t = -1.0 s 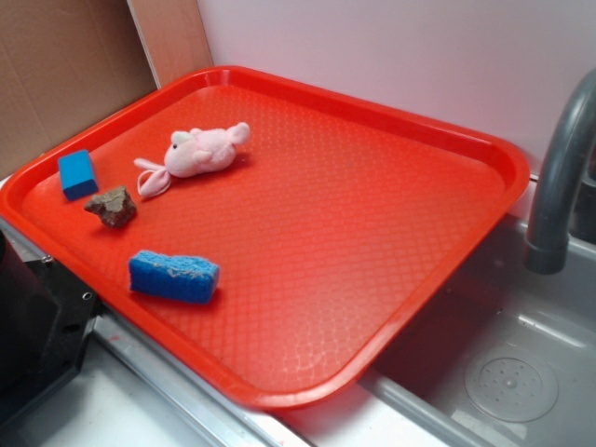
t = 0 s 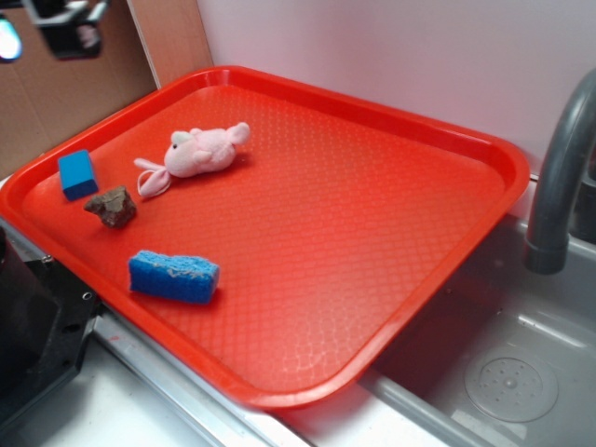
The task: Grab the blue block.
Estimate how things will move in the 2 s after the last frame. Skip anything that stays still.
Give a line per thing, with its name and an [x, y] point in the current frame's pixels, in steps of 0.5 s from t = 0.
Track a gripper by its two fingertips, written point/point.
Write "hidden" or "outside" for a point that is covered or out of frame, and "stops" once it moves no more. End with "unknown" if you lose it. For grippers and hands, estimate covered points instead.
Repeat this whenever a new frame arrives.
blue block: [77, 175] [77, 175] [77, 175] [88, 171] [96, 149]
robot's right gripper: [22, 61]/[88, 59] [71, 109]/[136, 86] [42, 142]/[108, 130] [65, 174]/[125, 167] [90, 168]/[136, 163]

